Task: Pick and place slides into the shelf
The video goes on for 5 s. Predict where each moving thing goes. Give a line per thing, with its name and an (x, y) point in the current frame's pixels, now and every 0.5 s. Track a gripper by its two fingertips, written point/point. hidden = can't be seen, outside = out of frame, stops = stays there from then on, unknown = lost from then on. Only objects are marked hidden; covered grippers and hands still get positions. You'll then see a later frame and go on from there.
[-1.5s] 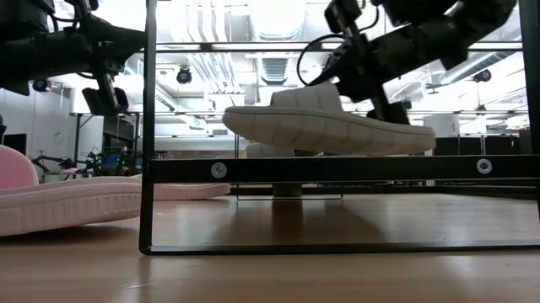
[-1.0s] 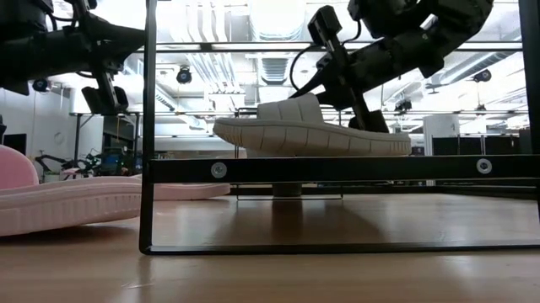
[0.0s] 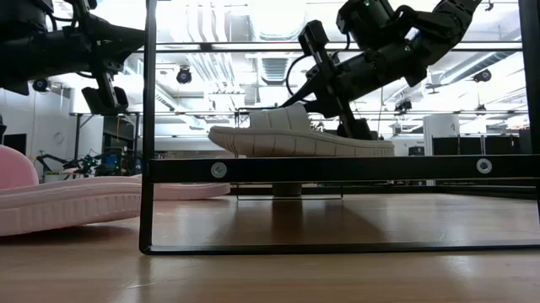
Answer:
white slide sandal: (300, 137) (301, 140) (303, 143) (285, 146) (280, 146) stops
black metal shoe rack: (342, 139) (342, 139) (342, 139) (325, 139) stops
robot's left gripper: (156, 43)/(156, 43) (156, 43)/(156, 43) (156, 43)/(156, 43) (155, 42)/(155, 42) (155, 41)/(155, 41) (155, 44)/(155, 44) (153, 42)/(153, 42) (153, 47)/(153, 47) (146, 64)/(146, 64) (114, 90)/(114, 90) (112, 71)/(112, 71)
robot's right gripper: (279, 114)/(279, 115) (279, 114)/(279, 115) (284, 123)/(284, 124) (262, 127)/(262, 127) (260, 123)/(262, 128) (256, 114)/(265, 133) (256, 110)/(266, 135) (272, 114)/(285, 137) (291, 104)/(304, 126) (300, 95)/(311, 116) (306, 98)/(318, 119)

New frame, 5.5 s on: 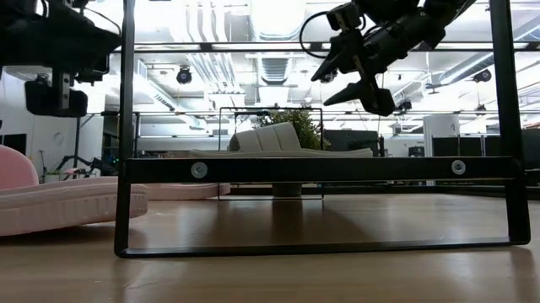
pink slide sandal: (42, 198) (42, 198) (42, 198) (42, 198) (42, 198) (42, 198) (42, 198) (42, 198) (42, 198) (47, 198) (54, 199)
robot's left gripper: (118, 53)/(118, 53) (80, 80)/(80, 80) (47, 93)/(47, 93) outside outside outside outside outside outside outside outside
robot's right gripper: (313, 84)/(324, 104) (323, 89)/(334, 109) (323, 89)/(335, 109) (323, 89)/(335, 109) (323, 88)/(335, 108) (323, 87)/(335, 108) (323, 87)/(334, 107) (319, 80)/(330, 102) (317, 78)/(328, 100) (315, 74)/(326, 97) (315, 74)/(326, 97)

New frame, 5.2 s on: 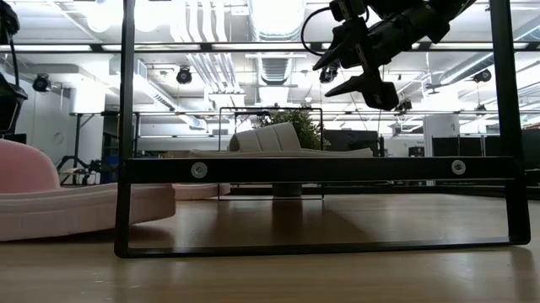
pink slide sandal: (57, 199) (64, 199) (71, 199) (68, 199) (52, 199) (65, 153) (93, 82) (109, 42) (120, 24) (140, 13) (175, 13)
black metal shoe rack: (321, 139) (330, 140) (342, 140) stops
robot's left gripper: outside outside outside outside outside outside (51, 41)/(51, 41) (62, 4)/(62, 4) outside outside outside
robot's right gripper: (314, 74)/(325, 96) (314, 72)/(325, 95) (313, 72)/(324, 94) (315, 75)/(326, 97) (320, 76)/(330, 97) (352, 72)/(362, 90) (354, 66)/(364, 86) (341, 34)/(348, 58) (337, 6)/(342, 34) outside/(329, 23) outside/(303, 10)

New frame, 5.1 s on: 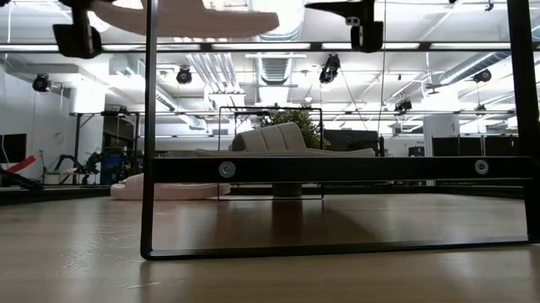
pink slide sandal: (182, 13) (215, 11) (244, 1) (260, 0) hidden hidden hidden hidden hidden hidden hidden
robot's right gripper: outside/(305, 8) outside/(306, 12) outside/(305, 6) outside/(304, 3) outside outside outside outside outside outside outside

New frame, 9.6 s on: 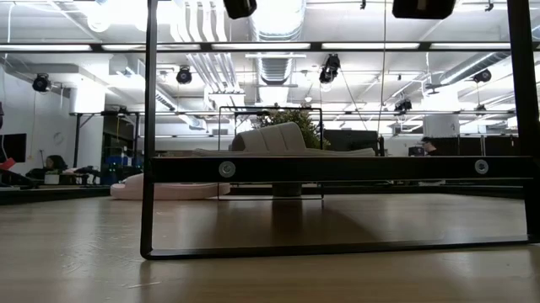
pink slide sandal: hidden hidden hidden hidden hidden hidden hidden hidden (364, 0) (341, 0) (324, 0)

